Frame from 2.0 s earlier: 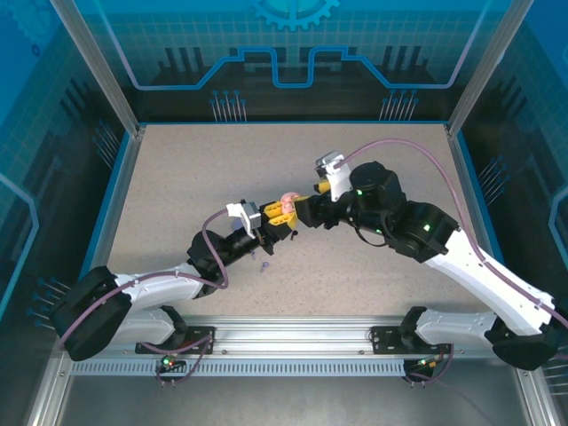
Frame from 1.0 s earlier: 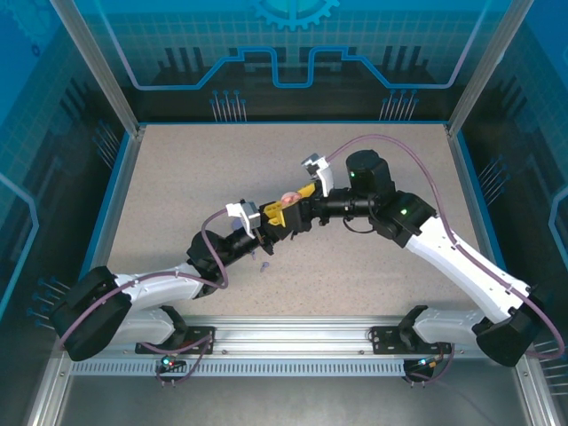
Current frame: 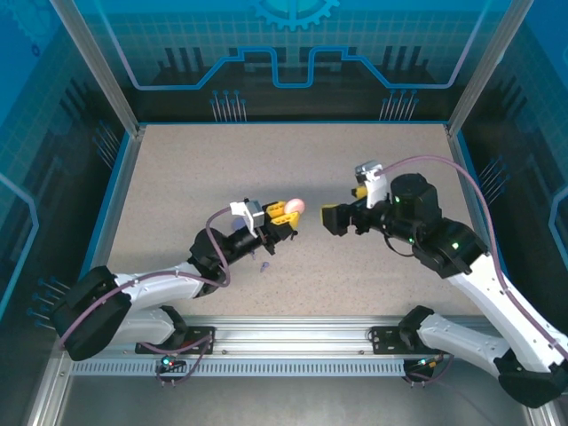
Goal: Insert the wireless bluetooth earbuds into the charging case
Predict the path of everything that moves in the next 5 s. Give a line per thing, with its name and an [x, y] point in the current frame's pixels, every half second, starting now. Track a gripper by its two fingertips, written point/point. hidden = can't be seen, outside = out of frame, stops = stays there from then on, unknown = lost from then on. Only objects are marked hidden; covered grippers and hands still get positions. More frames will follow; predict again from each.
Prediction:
pink round charging case: [295, 208] [324, 196] hidden hidden hidden hidden hidden [333, 233] stops
robot's left gripper: [294, 207]/[297, 212] [322, 199]/[325, 202] [333, 224]/[337, 225] [330, 234]/[334, 235] [324, 234]/[334, 237] [308, 211]/[321, 216] [249, 190]/[268, 193] [218, 193]/[240, 194] [208, 197]/[232, 198] [204, 196]/[230, 197] [203, 196]/[229, 197]
robot's right gripper: [323, 207]/[352, 193] [363, 216]/[400, 211] [366, 219]/[403, 216] [365, 221]/[401, 217] [362, 222]/[398, 217] [353, 224]/[387, 211] [326, 232]/[340, 202] [306, 222]/[302, 192] [296, 213]/[289, 190] [293, 216]/[285, 197] [292, 216]/[285, 200]

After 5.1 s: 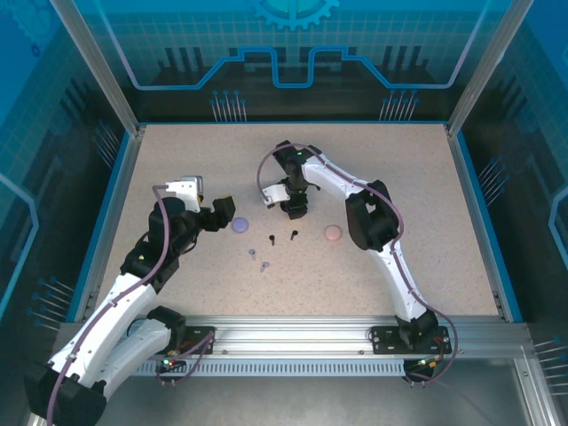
black round charging case: [289, 209] hidden hidden hidden hidden hidden hidden [304, 215] [302, 222] stops
robot's left gripper: [203, 196]/[229, 197] [203, 197]/[229, 197] [203, 197]/[229, 198] [203, 198]/[229, 199] [203, 198]/[229, 199] [203, 198]/[230, 199] [208, 200]/[234, 200] [253, 201]/[267, 202] [286, 214]/[296, 218] [295, 219]/[303, 222] [296, 222]/[303, 224]
robot's right gripper: [291, 216]/[285, 199] [285, 222]/[285, 198] [284, 215]/[291, 192] [283, 216]/[292, 193] [285, 219]/[293, 200] [286, 215]/[291, 203] [292, 206]/[297, 194] [306, 223]/[312, 209] [302, 230]/[307, 214] stops

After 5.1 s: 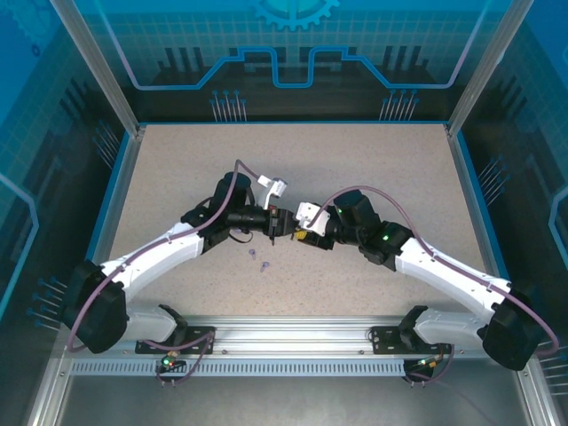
black round charging case: [298, 222] [296, 219] [296, 218] [296, 217] [296, 212] [294, 211] [296, 212] [296, 210] [296, 207] [291, 205] [277, 202]
robot's left gripper: [297, 222]/[304, 224] [299, 221]/[304, 223] [297, 221]/[303, 223] [298, 222]/[301, 223] [294, 214]/[297, 217] [291, 213]/[293, 220] [294, 212]/[296, 219] [294, 210]/[296, 217] [294, 211]/[296, 217] [292, 208]/[294, 214] [275, 206]/[278, 212]
robot's right gripper: [298, 231]/[303, 215] [297, 227]/[302, 211] [298, 227]/[303, 211] [298, 228]/[304, 209] [312, 231]/[329, 197] [313, 232]/[328, 198] [299, 217]/[312, 185] [300, 211]/[315, 179] [298, 205]/[314, 173] [312, 213]/[330, 175] [320, 226]/[342, 214]

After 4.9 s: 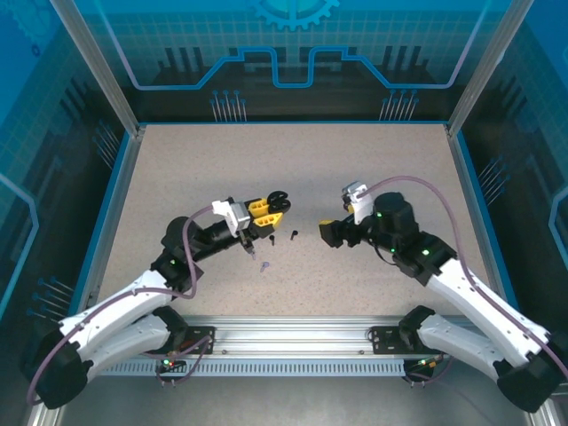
black round charging case: [279, 202] [264, 200] [261, 198] [261, 198] [262, 199] [262, 199] [262, 199] [263, 199] [271, 197] [282, 195] [282, 193]
robot's left gripper: [278, 206]/[281, 213] [265, 203]/[269, 210] [262, 202]/[265, 208] [262, 202]/[266, 209] [262, 202]/[266, 208] [262, 202]/[266, 208] [263, 203]/[266, 209] [263, 203]/[266, 209] [271, 201]/[275, 206] [282, 199]/[286, 204] [282, 197]/[286, 202]
robot's right gripper: [322, 222]/[344, 207] [294, 228]/[312, 223] [285, 232]/[300, 228] [283, 233]/[298, 229] [284, 236]/[299, 232] [287, 238]/[298, 235] [290, 237]/[296, 236] [291, 237]/[297, 235] [304, 205]/[310, 204] [313, 176]/[318, 174] [292, 179]/[297, 178]

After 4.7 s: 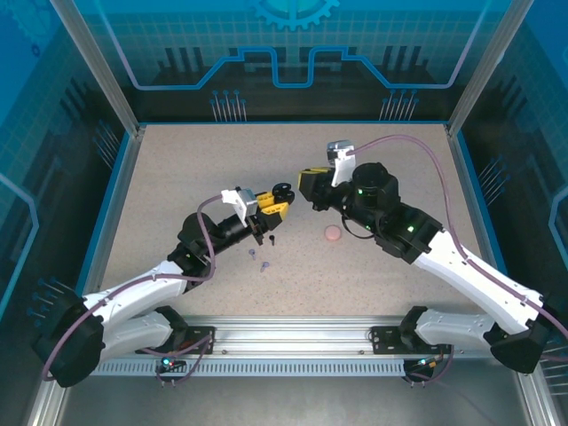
black round charging case: [282, 194] [282, 193] [282, 193] [282, 193] [282, 193] [282, 193] [284, 196] [275, 198] [264, 199] [257, 199] [257, 198]
black earbud: hidden hidden hidden hidden hidden [287, 195] [288, 198] [280, 200] [269, 201] [263, 201] [263, 200]
robot's left gripper: [283, 198]/[286, 203] [282, 196]/[285, 201] [282, 196]/[286, 201] [283, 197]/[286, 202] [283, 197]/[286, 202] [282, 196]/[286, 201] [284, 201]/[287, 207] [270, 200]/[273, 206] [261, 202]/[265, 208] stops
robot's right gripper: [301, 174]/[307, 172] [290, 181]/[296, 179] [287, 183]/[293, 181] [286, 185]/[292, 183] [282, 190]/[295, 185] [294, 186]/[315, 176] [305, 190]/[320, 180] [305, 195]/[322, 188] [277, 231]/[295, 226] [266, 236]/[282, 230] [270, 245]/[283, 238]

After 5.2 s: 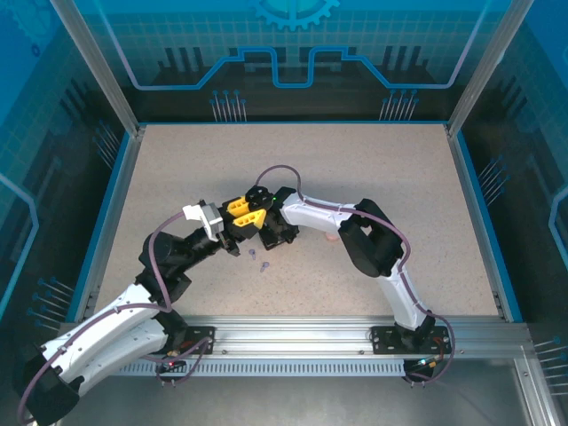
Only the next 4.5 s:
robot's right gripper: [272, 245]/[284, 239] [275, 244]/[284, 240] [267, 234]/[277, 229] [267, 239]/[277, 234] [266, 239]/[275, 235] [266, 240]/[275, 235] [268, 241]/[276, 237] [268, 241]/[276, 237] [271, 240]/[277, 237] [291, 218]/[298, 216]

